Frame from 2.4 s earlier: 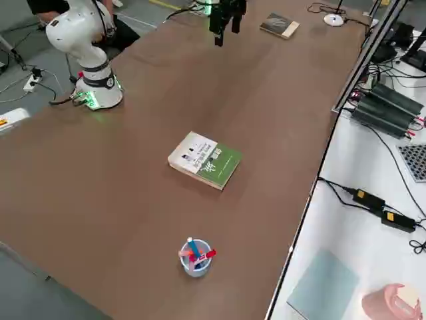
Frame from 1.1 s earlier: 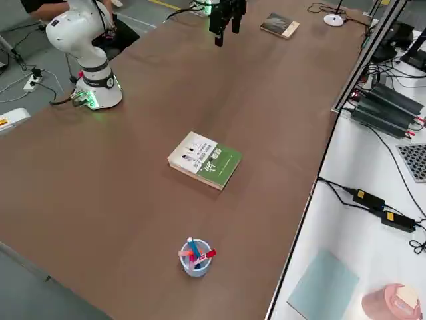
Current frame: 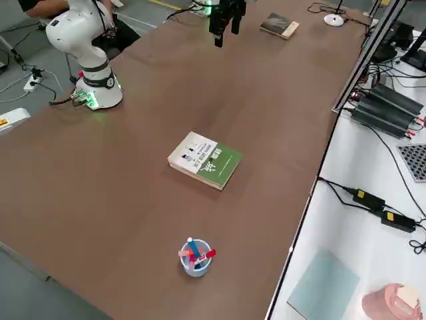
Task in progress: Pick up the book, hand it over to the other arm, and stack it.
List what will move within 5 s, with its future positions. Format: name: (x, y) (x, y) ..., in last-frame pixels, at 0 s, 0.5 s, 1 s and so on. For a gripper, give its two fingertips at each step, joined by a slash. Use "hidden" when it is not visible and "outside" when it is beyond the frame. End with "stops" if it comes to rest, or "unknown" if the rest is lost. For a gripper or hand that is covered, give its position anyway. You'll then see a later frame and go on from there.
robot's left gripper: outside outside outside outside (282, 3)/(288, 6) (281, 7)/(285, 10) (280, 9)/(285, 13) (282, 9)/(286, 14) (284, 11)/(289, 15) stops

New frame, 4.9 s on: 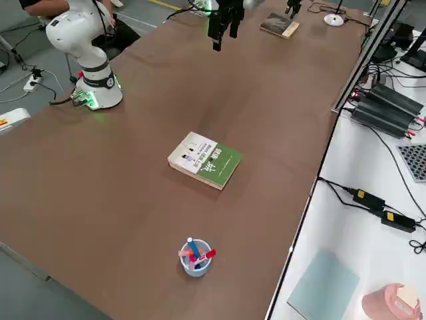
robot's left gripper: (287, 12)/(291, 16) (287, 15)/(291, 20) (287, 15)/(291, 21) (288, 16)/(292, 21) (288, 17)/(292, 22) (289, 18)/(292, 23) (289, 18)/(292, 23) (288, 19)/(292, 24) stops

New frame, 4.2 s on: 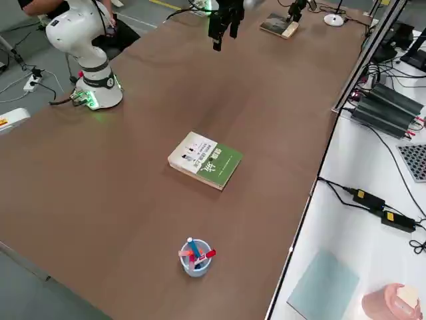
dark book with cream band: (280, 26) (279, 27) (279, 27) (278, 27) (278, 27) (279, 25) (280, 21) (282, 17) (285, 12) (287, 6) (287, 7)
robot's left gripper: (289, 20)/(292, 24) (289, 21)/(291, 24) (289, 22)/(290, 24) (289, 21)/(289, 22) (289, 20)/(289, 20) (288, 19)/(288, 19) (289, 14)/(289, 14) (294, 8)/(294, 8) (298, 2)/(298, 2) outside outside
robot's right gripper: (218, 49)/(233, 37) (218, 49)/(233, 37) (218, 49)/(233, 37) (218, 49)/(233, 37) (218, 49)/(233, 37) (218, 49)/(233, 37) (218, 49)/(233, 37) (218, 49)/(233, 37) (219, 49)/(234, 36) (221, 46)/(236, 32) (224, 46)/(240, 28)

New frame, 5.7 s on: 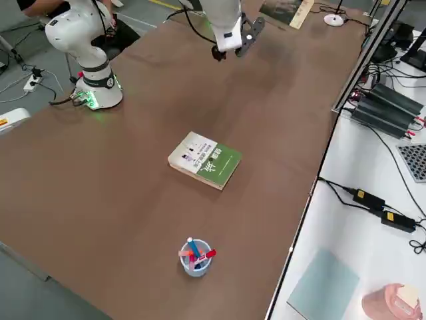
dark book with cream band: (287, 9) (280, 14) (273, 17) (266, 20) (263, 22) (266, 23) (266, 25) (264, 26) stops
robot's left gripper: outside (296, 1)/(296, 1) (286, 6)/(286, 6) (279, 12)/(279, 12) (281, 9)/(281, 9) (285, 7)/(285, 7) (284, 11)/(284, 12) (285, 10)/(285, 10) (283, 9)/(283, 10) (281, 11)/(281, 11) (279, 12)/(279, 12)
robot's right gripper: (224, 56)/(239, 34) (226, 52)/(241, 30) (227, 53)/(240, 30) (228, 65)/(240, 43) (233, 71)/(244, 49) (242, 61)/(252, 40) (245, 56)/(255, 36) (242, 63)/(251, 44) (240, 57)/(249, 38) (240, 56)/(247, 35) (240, 56)/(246, 35)

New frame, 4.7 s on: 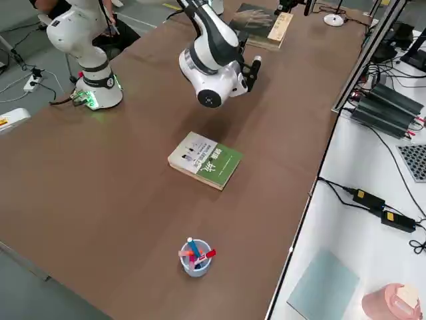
dark book with cream band: (261, 27) (261, 27) (261, 28) (260, 30) (260, 32) (260, 33) (260, 33) (260, 33) stops
robot's right gripper: (240, 56)/(246, 35) (239, 56)/(245, 35) (239, 54)/(245, 33) (239, 50)/(244, 29) (240, 51)/(245, 31) (240, 53)/(244, 32) (240, 53)/(244, 33) (241, 53)/(246, 32) (244, 47)/(249, 27) (245, 43)/(248, 29) (245, 38)/(246, 34)

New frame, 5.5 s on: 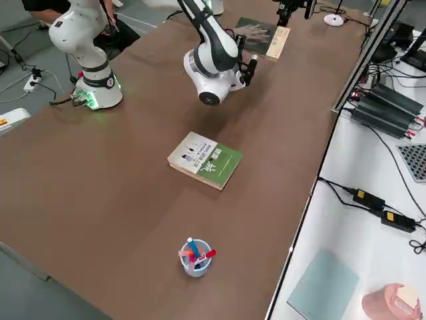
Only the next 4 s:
dark book with cream band: (260, 39) (254, 48) (248, 57) (240, 68) (231, 81) (221, 94) (214, 107) (210, 120) (206, 133)
robot's left gripper: (282, 11)/(280, 23) (284, 8)/(282, 23) (292, 13)/(292, 26) (298, 20)/(301, 28) (295, 19)/(300, 23) (299, 17)/(305, 18) (302, 14)/(309, 15) (306, 12)/(314, 13) (311, 11)/(320, 9)
robot's right gripper: (243, 40)/(244, 36) (241, 43)/(242, 40) (235, 51)/(236, 48) (225, 63)/(226, 60) (211, 79)/(212, 75) (204, 92)/(205, 89) (197, 101)/(198, 97) (191, 116)/(191, 113) (190, 129)/(191, 126)

